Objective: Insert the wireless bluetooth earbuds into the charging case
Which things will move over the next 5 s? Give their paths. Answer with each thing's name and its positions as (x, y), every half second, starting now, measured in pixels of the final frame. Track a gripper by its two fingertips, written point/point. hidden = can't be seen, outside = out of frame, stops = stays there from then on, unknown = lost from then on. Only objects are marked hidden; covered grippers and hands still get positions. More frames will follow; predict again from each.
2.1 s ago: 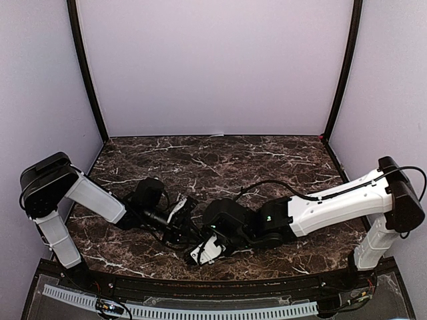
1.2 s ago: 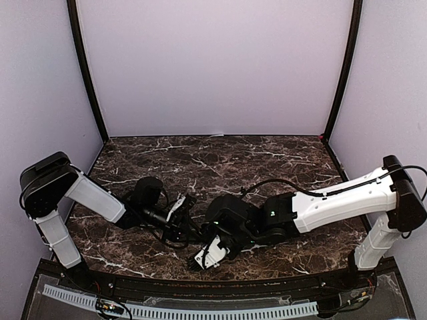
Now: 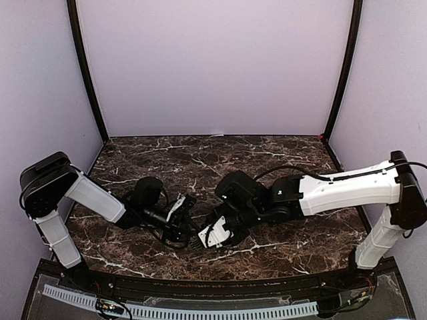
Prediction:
robot's right gripper: (212, 238)/(205, 225) (223, 210)/(226, 186) (228, 198)/(237, 186) (220, 218)/(228, 210) (215, 225)/(222, 219) (208, 230)/(212, 227) stops

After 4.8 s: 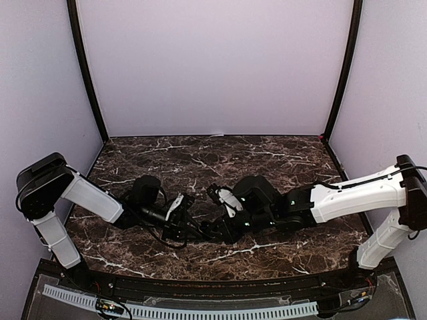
black charging case: (207, 231) (207, 231) (207, 231) (207, 232) (207, 233) (206, 234) (205, 236) (205, 237) (205, 237) (203, 238) (199, 242)
robot's left gripper: (203, 231)/(200, 237) (202, 231)/(200, 238) (202, 231)/(200, 237) (202, 234)/(200, 240) (202, 234)/(200, 240) (202, 235)/(200, 242) (201, 237)/(199, 243) (201, 239)/(198, 245) (201, 238)/(198, 245) (201, 237)/(198, 244) (195, 243)/(191, 251)
robot's right gripper: (208, 232)/(213, 228) (208, 229)/(210, 228) (207, 229)/(210, 227) (206, 228)/(209, 226) (205, 229)/(207, 227) (204, 229)/(206, 227) (204, 231)/(206, 229) (201, 232)/(203, 230) (199, 235)/(203, 231) (199, 224)/(205, 218) (206, 228)/(213, 220)

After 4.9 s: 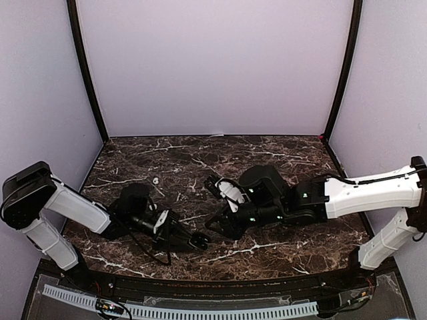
black charging case: (199, 241) (196, 247) (195, 250) (195, 249) (195, 249) (199, 241) (199, 200) (193, 186) (189, 175) (195, 175) (198, 177)
robot's left gripper: (196, 241)/(192, 249) (191, 250)/(188, 259) (191, 247)/(189, 256) (191, 247)/(189, 256) (193, 243)/(191, 252) (195, 237)/(194, 246) (192, 199)/(194, 205) (185, 189)/(188, 189) (185, 170)/(189, 169) (193, 177)/(196, 175) (190, 179)/(202, 175)
robot's right gripper: (206, 226)/(212, 219) (207, 232)/(213, 223) (203, 243)/(206, 236) (196, 250)/(198, 246) (206, 258)/(207, 253) (208, 243)/(211, 238) (224, 203)/(235, 194) (227, 192)/(251, 179) (233, 192)/(257, 180) stops

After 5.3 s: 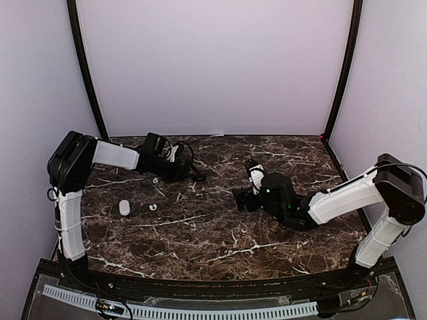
white charging case: (124, 207) (124, 207) (124, 207) (124, 207) hidden hidden hidden (190, 202) (199, 212) (206, 221) (208, 223)
robot's left gripper: (183, 179)/(198, 175) (137, 171)/(159, 168) (111, 202)/(134, 193) (113, 213)/(132, 204) (117, 212)/(127, 208) (124, 204)/(134, 201) (165, 194)/(175, 197) (184, 202)/(191, 211) (196, 207)/(201, 220) (201, 213)/(204, 227) (203, 215)/(206, 230)
robot's right gripper: (233, 190)/(258, 179) (233, 190)/(258, 179) (230, 194)/(255, 181) (227, 198)/(251, 183) (227, 199)/(251, 183) (226, 199)/(250, 184) (224, 199)/(247, 185) (232, 187)/(246, 179) (216, 197)/(222, 192) (209, 215)/(214, 212) (208, 222)/(211, 221)

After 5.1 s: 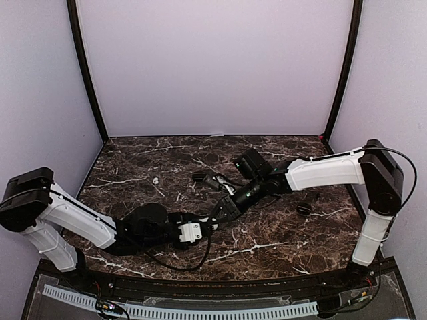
white charging case: (209, 224) (207, 223) (211, 209) (215, 194) (215, 202) (214, 211) (210, 214) stops
robot's left gripper: (203, 215)/(206, 231) (194, 198)/(207, 229) (166, 181)/(181, 193) (175, 185)/(183, 194) (186, 193)/(188, 203) (197, 202)/(196, 212) (203, 209)/(202, 219) (206, 210)/(204, 221) stops
robot's right gripper: (209, 223)/(211, 222) (211, 221)/(213, 220) (221, 214)/(223, 212) (221, 195)/(223, 192) (224, 205)/(225, 201) (219, 214)/(220, 209) (215, 217)/(216, 213) stops

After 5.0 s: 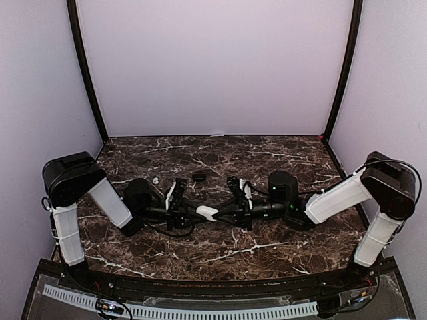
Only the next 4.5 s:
robot's right gripper: (214, 216)/(214, 211) (213, 217)/(215, 206) (214, 214)/(217, 204) (221, 203)/(226, 194) (223, 203)/(229, 194) (229, 198)/(236, 188) (222, 204)/(228, 192) (212, 219)/(216, 204) (212, 218)/(216, 205) (215, 211)/(221, 199)

